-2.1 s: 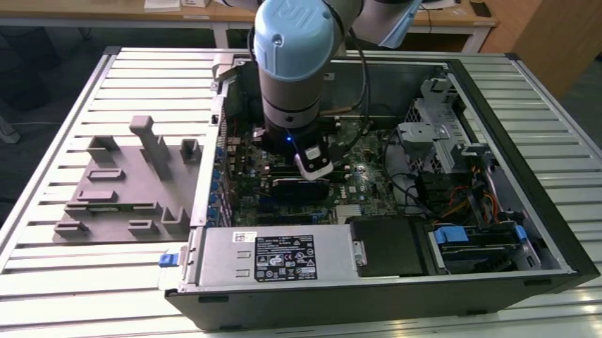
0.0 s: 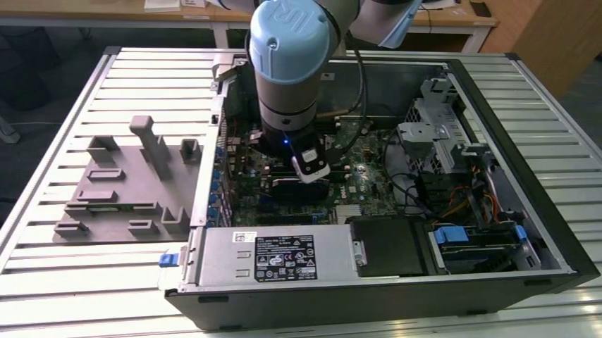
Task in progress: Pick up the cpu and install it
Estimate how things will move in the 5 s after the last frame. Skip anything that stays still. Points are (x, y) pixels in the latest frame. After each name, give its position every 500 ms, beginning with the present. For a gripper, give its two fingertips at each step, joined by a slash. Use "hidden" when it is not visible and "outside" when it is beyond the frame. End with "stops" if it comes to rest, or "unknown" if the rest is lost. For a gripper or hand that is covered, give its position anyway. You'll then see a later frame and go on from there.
gripper: (288, 162)/(287, 162) (288, 160)/(287, 160) (288, 155)/(287, 155) (288, 150)/(288, 150) (288, 149)/(288, 149) (288, 147)/(288, 147) (289, 148)/(289, 148) (293, 148)/(293, 148) (297, 146)/(297, 146) (300, 145)/(299, 145) (304, 144)/(303, 144)

